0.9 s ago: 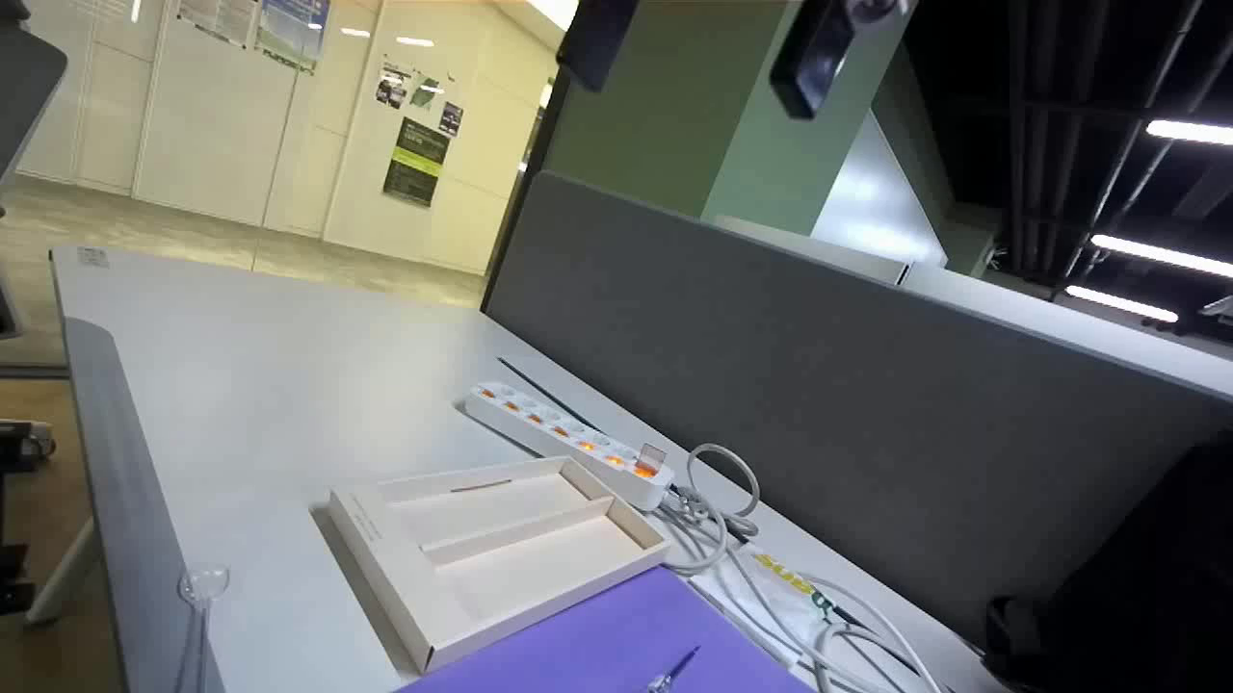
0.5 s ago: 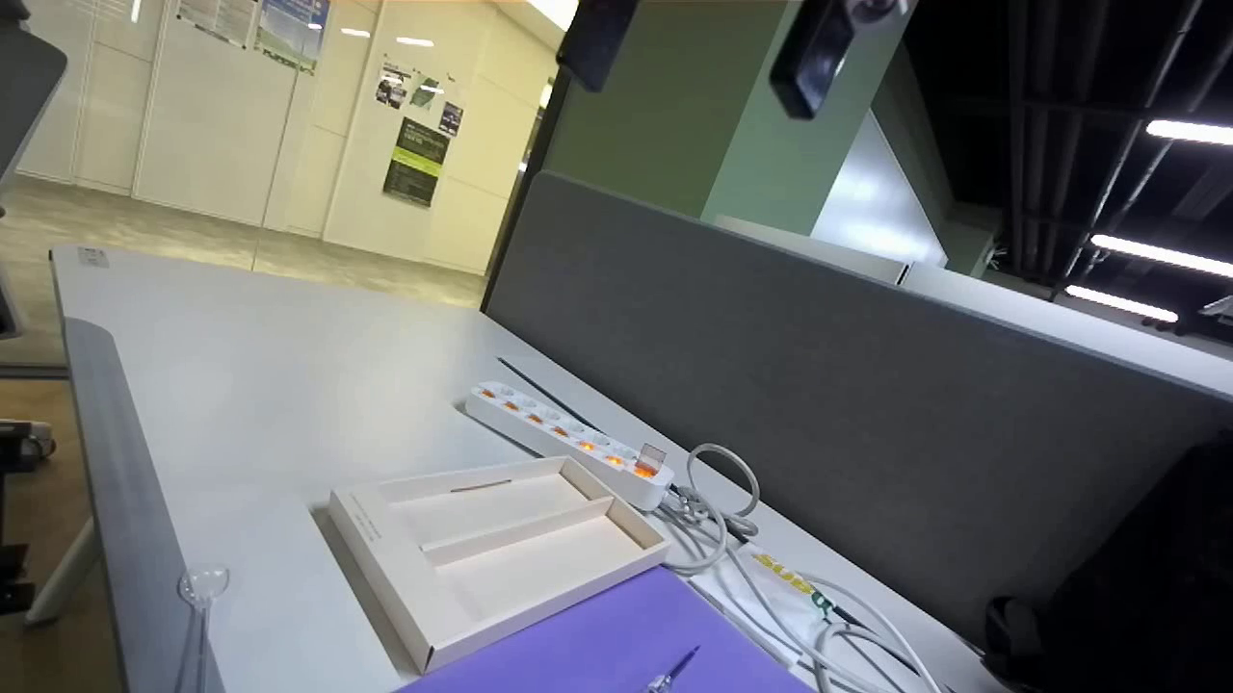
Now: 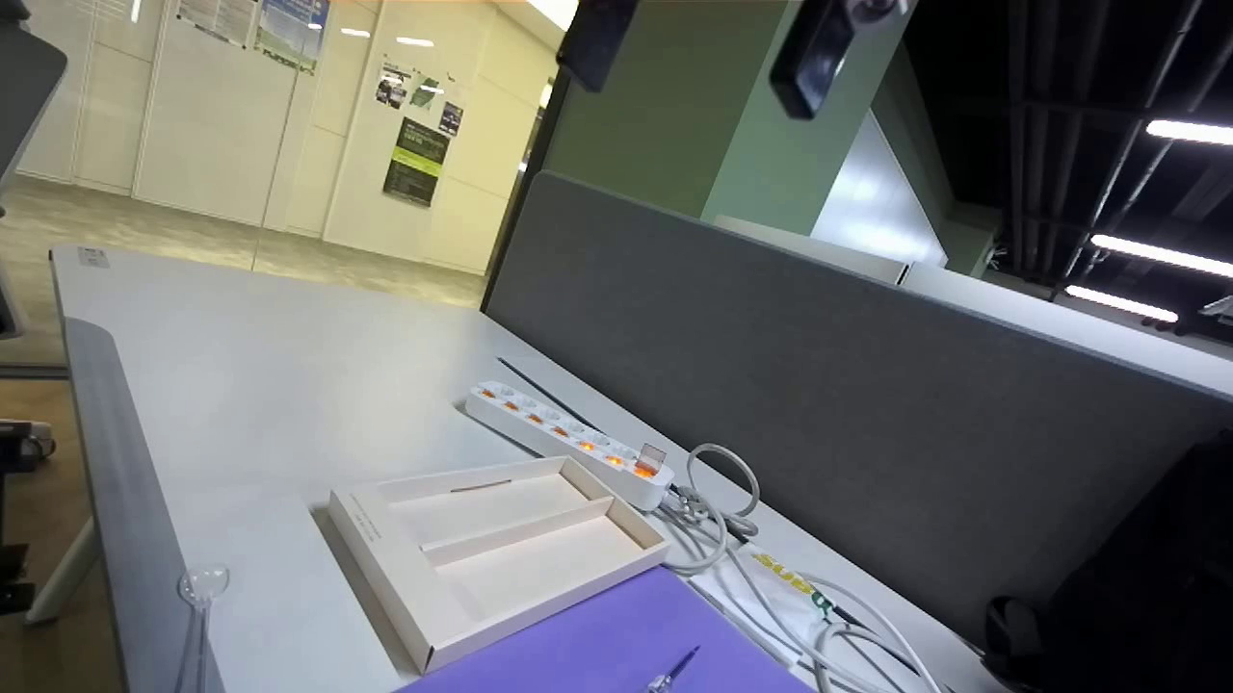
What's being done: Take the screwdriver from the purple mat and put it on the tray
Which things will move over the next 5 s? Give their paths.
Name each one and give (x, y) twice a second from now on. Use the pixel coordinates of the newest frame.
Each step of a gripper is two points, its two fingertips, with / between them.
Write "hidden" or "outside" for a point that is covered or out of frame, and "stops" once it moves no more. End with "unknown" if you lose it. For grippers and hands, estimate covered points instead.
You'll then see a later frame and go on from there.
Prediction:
black two-finger gripper: (580, 83)/(794, 112) (709, 176)/(961, 214) (796, 341)/(1085, 425) (733, 450)/(920, 558) (696, 480)/(845, 582) (684, 503)/(827, 602) (645, 564)/(764, 654) (613, 603)/(715, 687) (600, 626)/(691, 691) (613, 663)/(667, 691) (624, 679)/(645, 684)

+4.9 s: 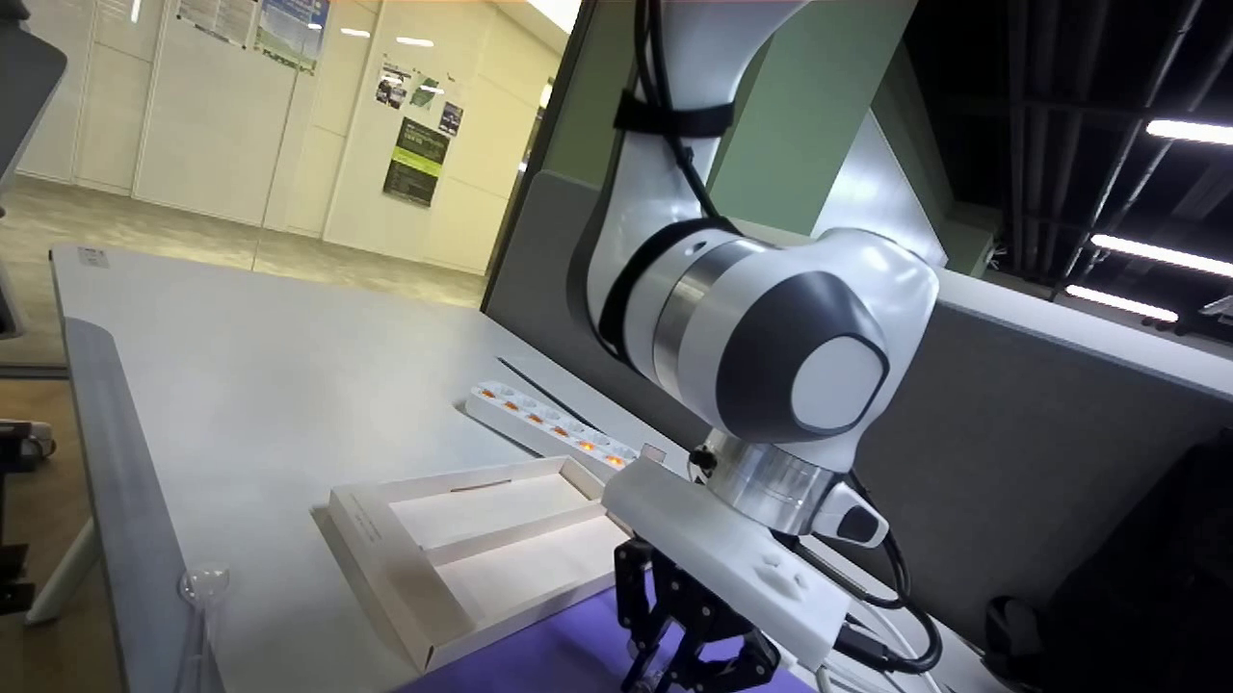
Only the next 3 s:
clear screwdriver with red cap: (657, 683) (610, 600) (536, 474) (483, 481) (430, 489) (436, 514) (444, 519)
black two-finger gripper: (628, 691)/(649, 691) (594, 600)/(613, 619) (522, 475)/(539, 489) (468, 486)/(485, 501) (414, 497)/(432, 512) (402, 497)/(436, 532) (424, 457)/(488, 517)

